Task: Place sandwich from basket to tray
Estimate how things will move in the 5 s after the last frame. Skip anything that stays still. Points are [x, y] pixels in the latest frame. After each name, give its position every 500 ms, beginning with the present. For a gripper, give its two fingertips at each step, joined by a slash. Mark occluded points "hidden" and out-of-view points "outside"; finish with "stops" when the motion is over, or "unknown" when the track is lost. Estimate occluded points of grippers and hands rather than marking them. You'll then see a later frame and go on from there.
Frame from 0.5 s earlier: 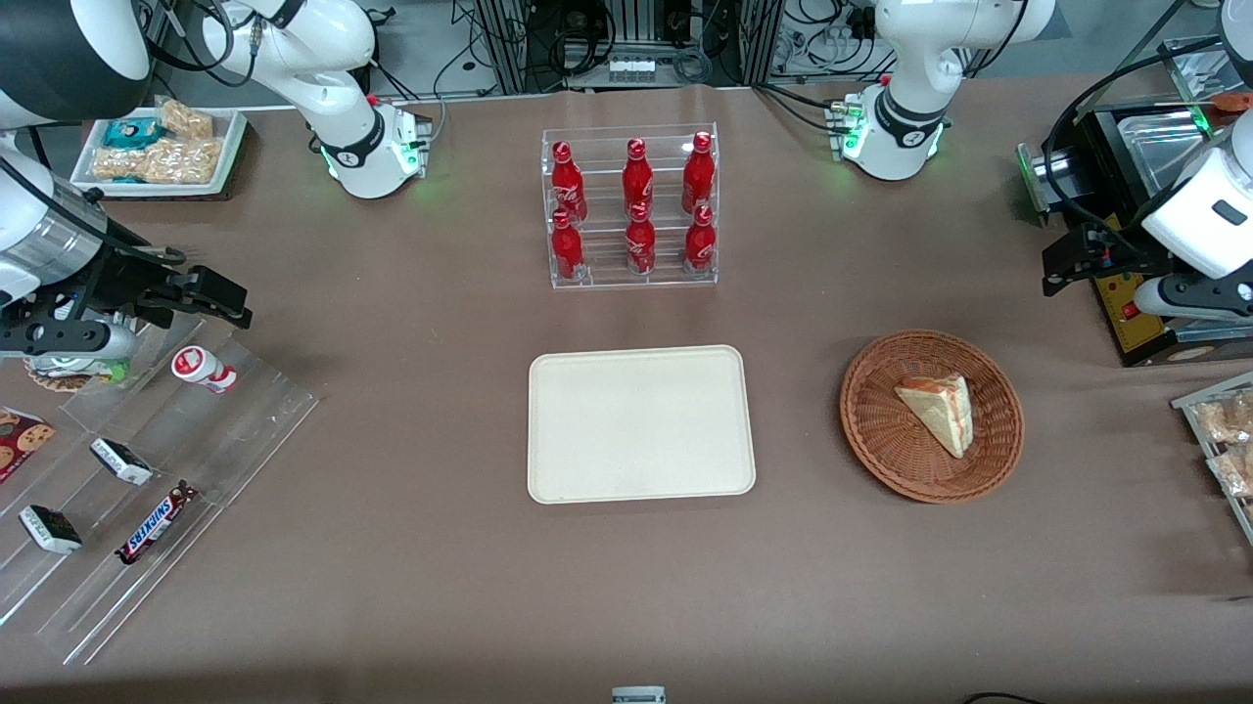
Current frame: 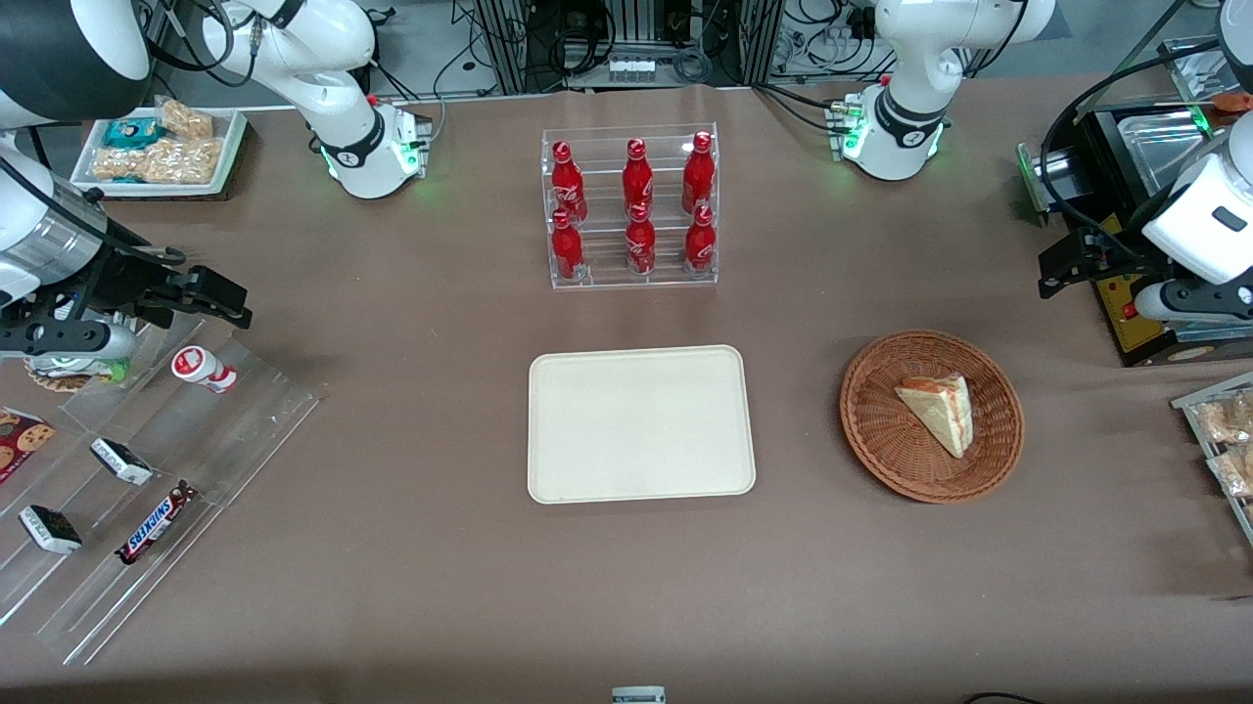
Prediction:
triangular sandwich: [942, 411] [942, 411] [942, 411] [942, 411] [942, 411] [900, 423] [846, 440] [727, 457] [657, 437] [632, 430] [632, 430]
gripper: [1045, 291]/[1130, 294] [1028, 292]/[1108, 294] [981, 347]/[1046, 347] [956, 382]/[1008, 363] [942, 415]/[968, 375] [931, 401]/[945, 381] [882, 417]/[890, 411] [706, 429]/[714, 427] [636, 408]/[644, 407] [619, 411]/[643, 408] [633, 408]/[693, 396]

